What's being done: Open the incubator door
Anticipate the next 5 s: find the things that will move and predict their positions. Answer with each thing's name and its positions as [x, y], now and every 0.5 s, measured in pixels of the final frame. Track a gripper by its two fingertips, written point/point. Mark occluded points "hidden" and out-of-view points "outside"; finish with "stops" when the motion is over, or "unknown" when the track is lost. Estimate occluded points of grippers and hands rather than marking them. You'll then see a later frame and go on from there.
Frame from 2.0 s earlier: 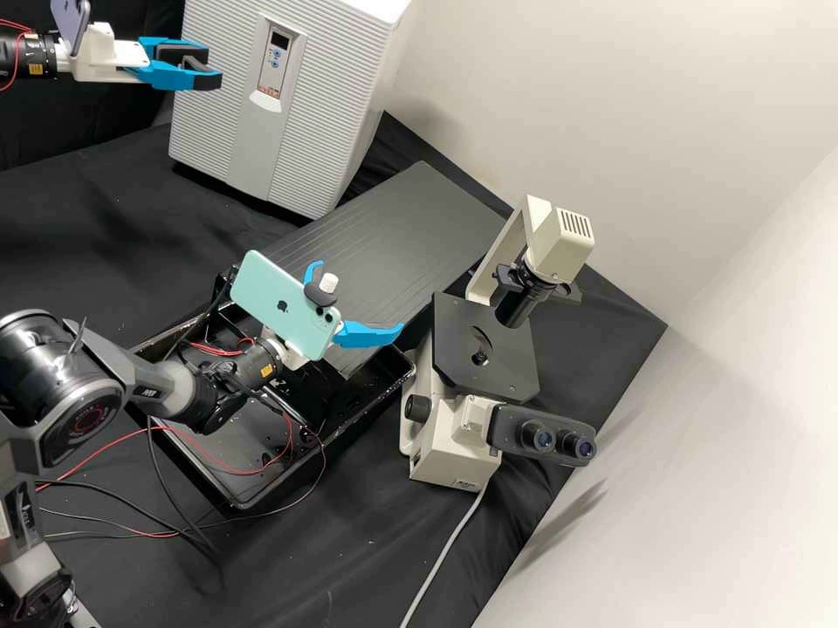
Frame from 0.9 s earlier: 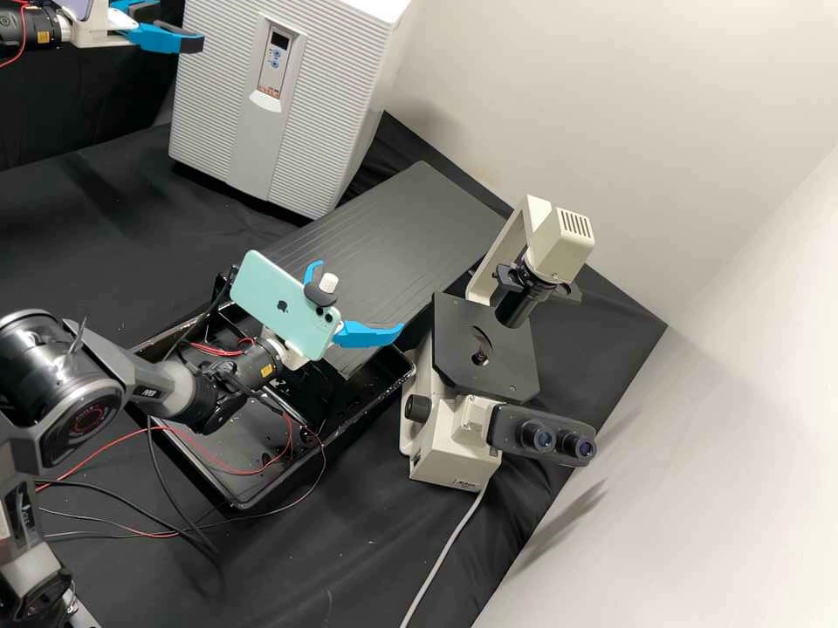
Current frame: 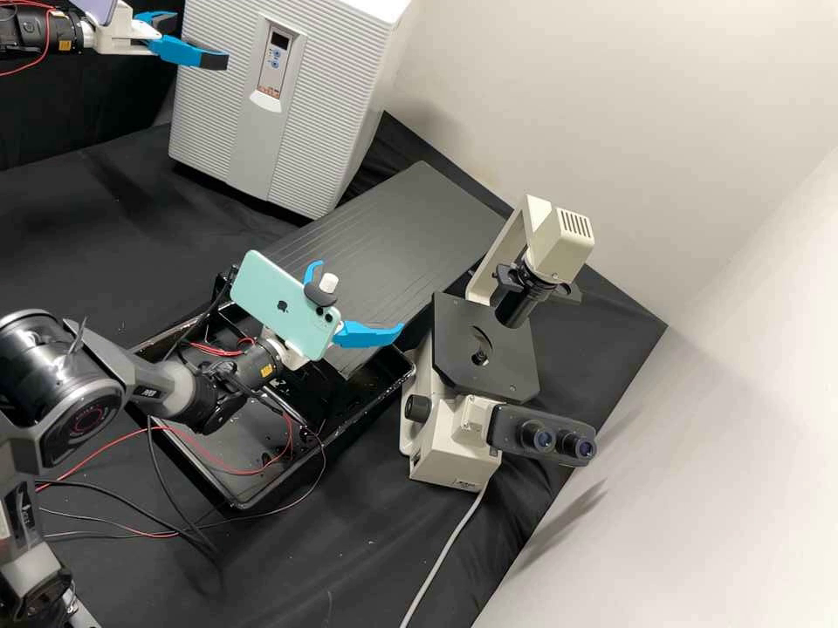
left gripper: [228, 61]/[178, 16] [231, 69]/[183, 25] [232, 71]/[185, 28] [232, 68]/[185, 26] [229, 63]/[185, 25] [222, 58]/[185, 25] [214, 52]/[185, 25] [206, 49]/[185, 29] [208, 47]/[194, 31] [216, 50]/[204, 33] [211, 69]/[192, 50]

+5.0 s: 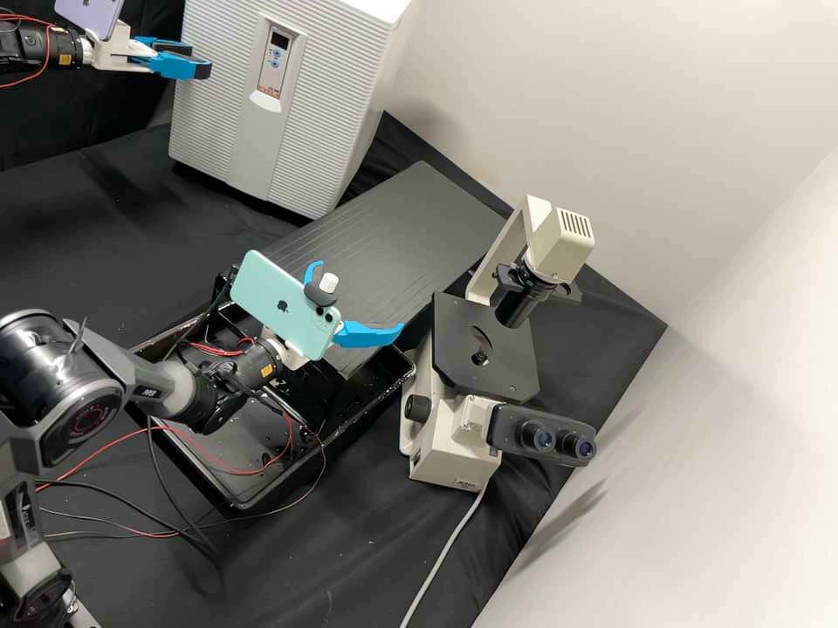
left gripper: [211, 69]/[192, 50] [213, 68]/[194, 48] [194, 77]/[144, 44] [209, 73]/[159, 37] [225, 70]/[175, 30] [238, 68]/[188, 25] [237, 75]/[188, 23] [224, 83]/[180, 18] [208, 83]/[170, 14] [196, 68]/[160, 0] [189, 82]/[158, 17]

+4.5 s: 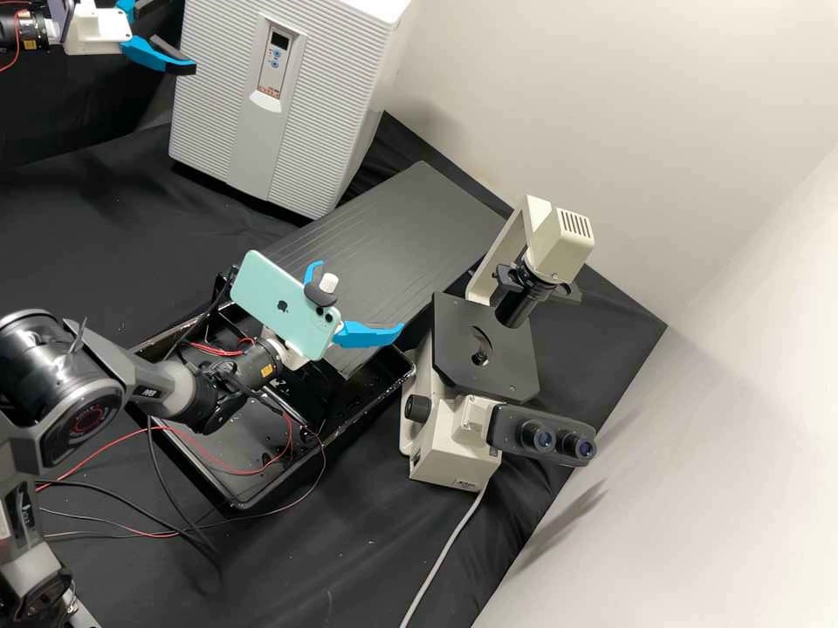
left gripper: [196, 68]/[160, 0] [189, 82]/[158, 17] [181, 96]/[155, 35] [176, 103]/[152, 44] [183, 94]/[160, 32] [190, 85]/[168, 17] [198, 93]/[178, 28] [193, 97]/[170, 37] [180, 86]/[149, 32] [185, 65]/[149, 9] [196, 55]/[161, 2]

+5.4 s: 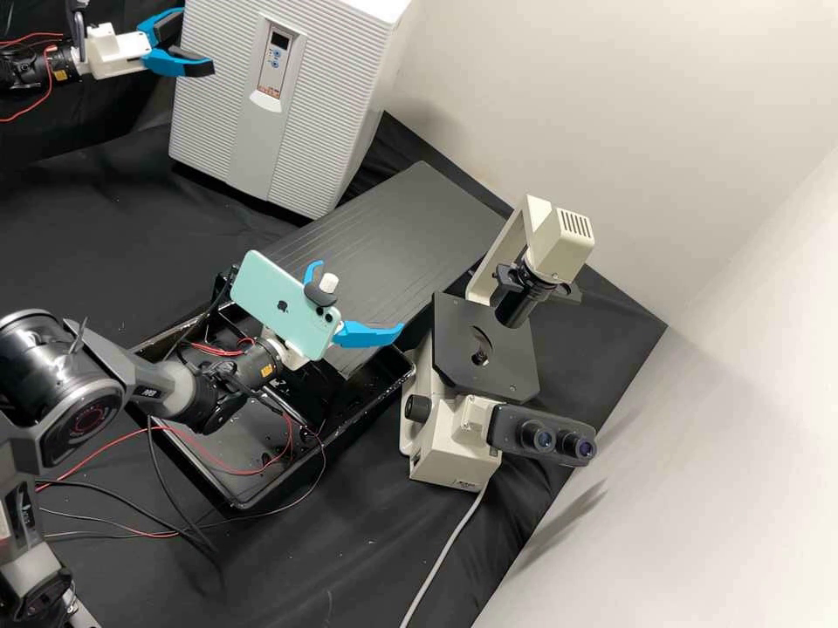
left gripper: [213, 67]/[186, 12] [217, 71]/[187, 17] [218, 75]/[187, 25] [218, 80]/[186, 33] [224, 80]/[187, 38] [225, 79]/[187, 40] [224, 80]/[186, 41] [221, 84]/[184, 44] stops

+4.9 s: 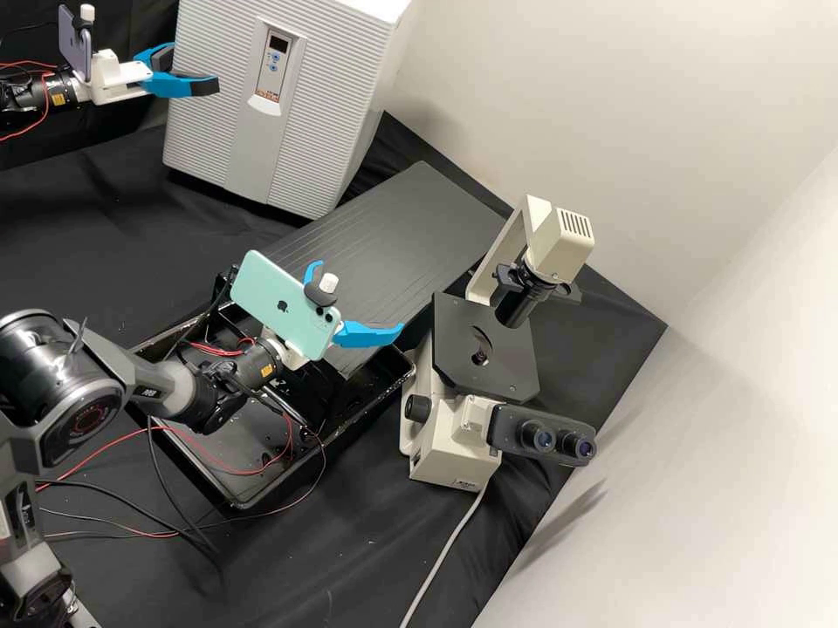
white ribbed incubator door: [270, 98] [270, 98] [270, 98] [270, 98] [269, 99] [268, 101] [267, 105] [283, 132] [280, 129] stops
left gripper: [219, 85]/[182, 46] [216, 77]/[182, 46] [211, 73]/[181, 47] [207, 69]/[181, 48] [204, 67]/[181, 49] [202, 69]/[179, 51] [187, 85]/[172, 67] [164, 120]/[162, 105] [149, 90]/[138, 73] [140, 70]/[116, 48] [150, 90]/[109, 53]

